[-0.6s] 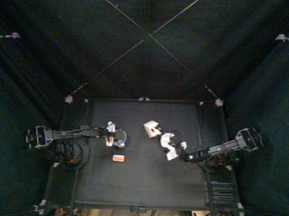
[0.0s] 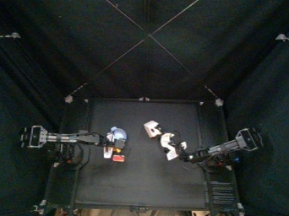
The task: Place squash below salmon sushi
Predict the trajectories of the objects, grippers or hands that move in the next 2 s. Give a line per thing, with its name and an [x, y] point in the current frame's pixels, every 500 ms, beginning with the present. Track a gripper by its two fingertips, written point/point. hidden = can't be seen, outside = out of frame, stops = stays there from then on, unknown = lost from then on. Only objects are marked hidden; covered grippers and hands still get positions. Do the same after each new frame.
yellow toy squash: [116, 150] [116, 158] [120, 167] [120, 170] [119, 170]
robot's left gripper: [120, 147]/[118, 157] [118, 158]/[116, 168] [122, 167]/[121, 177] [122, 170]/[121, 180] [121, 171]/[120, 181]

